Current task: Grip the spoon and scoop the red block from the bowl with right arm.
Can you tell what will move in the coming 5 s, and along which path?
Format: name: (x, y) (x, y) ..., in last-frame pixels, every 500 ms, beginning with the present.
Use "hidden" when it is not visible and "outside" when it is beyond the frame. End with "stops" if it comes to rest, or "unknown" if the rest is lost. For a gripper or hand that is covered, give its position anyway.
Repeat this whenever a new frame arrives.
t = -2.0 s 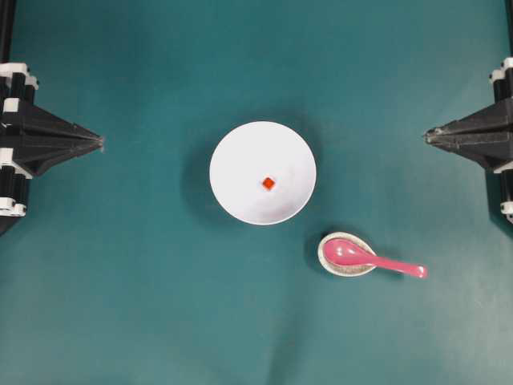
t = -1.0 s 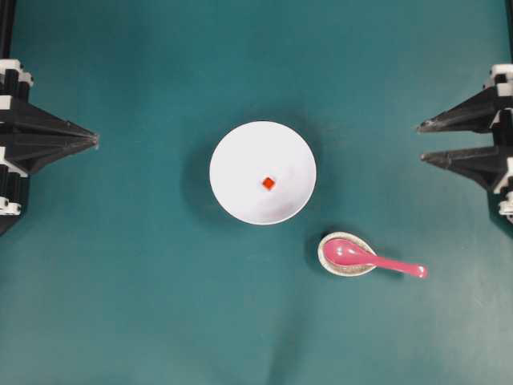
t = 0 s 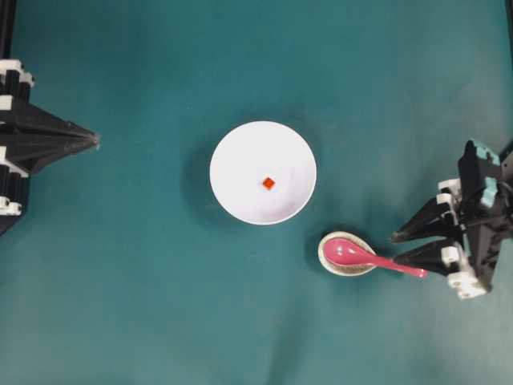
pink spoon: (369, 258) (369, 258) (369, 258) (368, 258) (368, 257) (363, 249) (340, 216) (316, 184) (283, 174) (301, 171) (304, 180)
robot's left gripper: (72, 137) (75, 138) (76, 138) (77, 139) (78, 139) (78, 140) (78, 140) (79, 140) stops
robot's right gripper: (408, 249) (403, 260) (401, 262) (403, 255) (402, 256) (403, 261) (400, 250) (365, 195) (330, 173) (334, 169) (322, 176)

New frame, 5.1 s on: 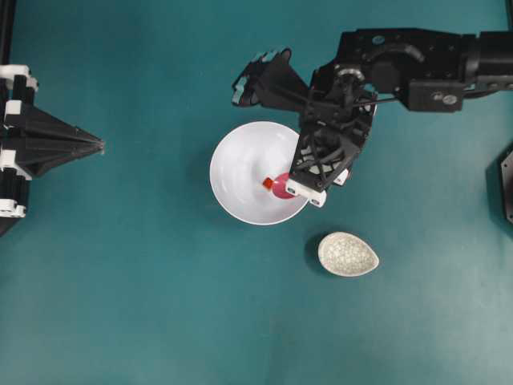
pink spoon: (305, 181) (299, 183) (308, 184) (303, 182) (301, 179) (341, 170) (357, 213) (370, 248) (372, 255) (370, 259) (370, 259)
robot's right gripper: (323, 178) (314, 180) (323, 180) (321, 179) (322, 177) (369, 170) (398, 238) (403, 255) (404, 265) (411, 263) (401, 253)

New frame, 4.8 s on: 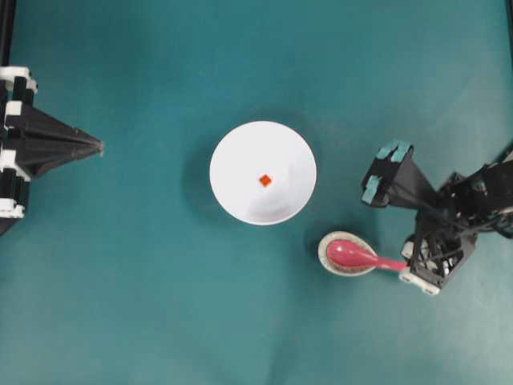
pink spoon: (370, 259) (371, 259) (372, 259) (372, 259) (372, 259) (372, 259) (372, 259) (372, 259) (371, 256) (370, 257) (368, 222)
robot's left gripper: (81, 144) (84, 146) (85, 149) (85, 149) (83, 150) (80, 151) (82, 153) stops
robot's right gripper: (415, 250) (411, 258) (413, 269) (368, 236) (393, 198) (400, 254) (396, 271) (406, 262) (407, 262) (407, 263) (412, 230)

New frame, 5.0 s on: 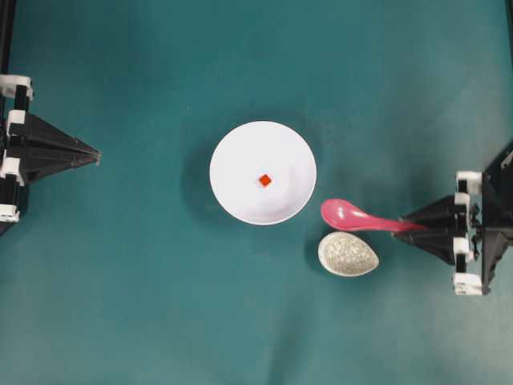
pink spoon: (368, 221) (323, 168) (285, 181) (299, 172) (309, 176) (299, 175) (273, 169) (262, 166) (264, 171) (265, 175) (268, 168)
small red block: (265, 180) (265, 180) hidden (265, 180) (265, 180) (260, 179) (237, 169) (227, 167) (230, 170) (235, 173) (243, 164)
robot's left gripper: (82, 155) (80, 154) (77, 151) (73, 149) (73, 148) (74, 142) stops
robot's right gripper: (411, 227) (374, 176) (330, 173) (328, 159) (326, 171) (311, 170) (287, 163) (275, 159) (280, 170) (288, 176) (307, 170)

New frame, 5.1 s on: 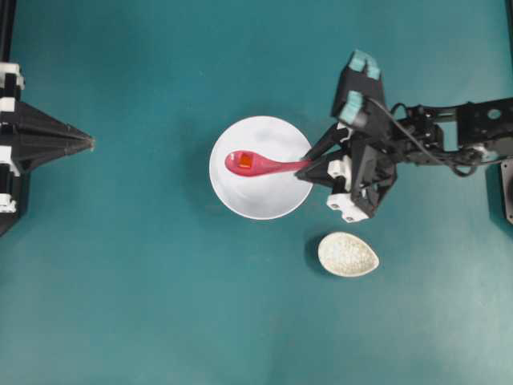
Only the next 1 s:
pink spoon: (269, 165) (270, 150) (277, 140)
small red block: (245, 160) (247, 144) (252, 135)
robot's right gripper: (309, 168) (324, 152) (333, 145)

